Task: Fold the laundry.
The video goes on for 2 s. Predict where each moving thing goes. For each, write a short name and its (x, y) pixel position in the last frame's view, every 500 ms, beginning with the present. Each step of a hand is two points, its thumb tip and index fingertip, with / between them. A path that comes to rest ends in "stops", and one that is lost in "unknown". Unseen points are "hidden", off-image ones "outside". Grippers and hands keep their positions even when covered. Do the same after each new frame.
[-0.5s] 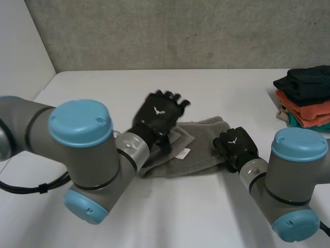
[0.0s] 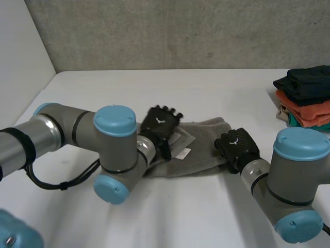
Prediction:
gray towel: (178, 148) (178, 148) (179, 148) (184, 151) (187, 153)
left robot hand: (168, 158)/(180, 115) (133, 129)/(142, 90) (152, 148)/(159, 109) (125, 136)/(132, 89) (110, 129)/(115, 78)
right robot hand: (224, 158)/(217, 142) (224, 157)/(216, 142) (226, 156)/(219, 140) (205, 142)/(198, 129) (193, 134)/(186, 122)

